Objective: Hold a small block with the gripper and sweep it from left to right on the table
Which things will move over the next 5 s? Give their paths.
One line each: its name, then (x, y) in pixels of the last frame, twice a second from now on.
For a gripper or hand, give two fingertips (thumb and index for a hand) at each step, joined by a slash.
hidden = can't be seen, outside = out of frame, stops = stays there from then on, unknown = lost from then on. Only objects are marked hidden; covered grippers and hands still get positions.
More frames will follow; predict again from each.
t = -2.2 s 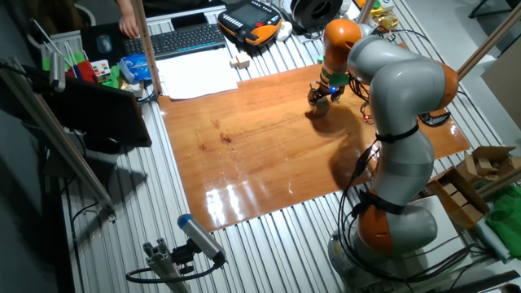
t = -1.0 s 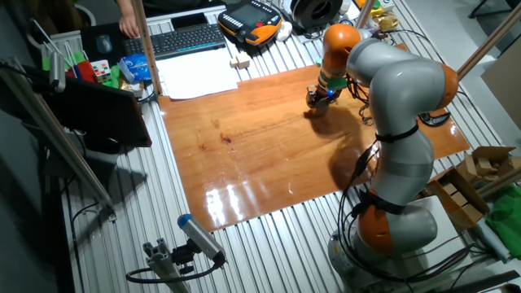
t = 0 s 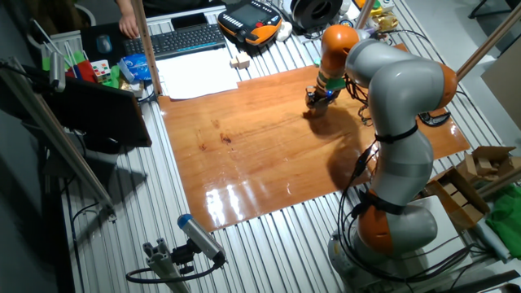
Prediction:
small wooden block: (320, 107) (319, 107) (317, 108) (314, 109) (312, 111) (310, 112) (308, 113) (306, 115) stops
gripper: (310, 106)/(324, 103) (309, 107)/(322, 104) (308, 108)/(321, 105) (305, 108)/(319, 106) (303, 109)/(317, 107) (301, 111)/(315, 109) (299, 112)/(313, 110) (297, 113)/(311, 112) (295, 115)/(309, 113) stops

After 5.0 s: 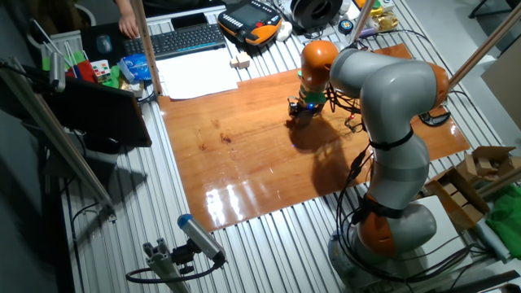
small wooden block: (303, 117) (303, 117) (303, 117) (303, 117) (303, 117) (303, 117) (300, 117) (296, 118) (293, 119) (290, 120) (287, 122)
gripper: (294, 117)/(308, 115) (294, 116)/(308, 115) (294, 117)/(308, 115) (294, 117)/(308, 115) (294, 117)/(308, 114) (294, 117)/(308, 115) (291, 116)/(306, 114) (288, 118)/(302, 116) (285, 118)/(300, 116) (282, 119)/(297, 117) (279, 121)/(293, 120)

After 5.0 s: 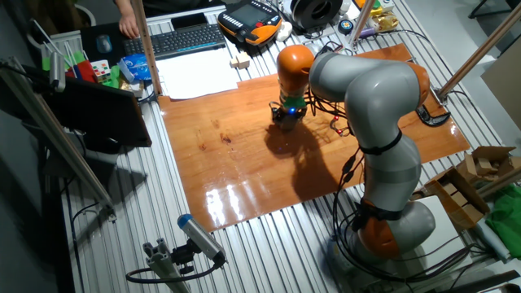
small wooden block: (287, 122) (285, 123) (283, 125) (280, 127) (277, 128) stops
human hand: (139, 33)/(135, 37) (139, 33)/(135, 37) (139, 33)/(135, 37) (139, 33)/(135, 37) (139, 33)/(135, 37) (139, 33)/(135, 37) (139, 33)/(135, 37) (139, 33)/(135, 37) (139, 33)/(135, 37) (156, 26)/(154, 32) (185, 16)/(186, 24)
gripper: (279, 121)/(293, 120) (277, 122)/(291, 120) (274, 123)/(289, 122) (271, 125)/(286, 124) (268, 127)/(283, 126) (266, 129)/(281, 129) (265, 130)/(281, 130) (263, 129)/(283, 129) (265, 128)/(285, 128) (268, 127)/(289, 127) (271, 124)/(292, 123)

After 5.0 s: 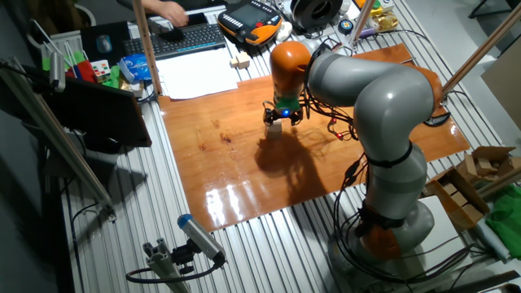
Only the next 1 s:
human hand: (185, 16)/(186, 24) (193, 20)/(198, 28) (197, 22)/(204, 30)

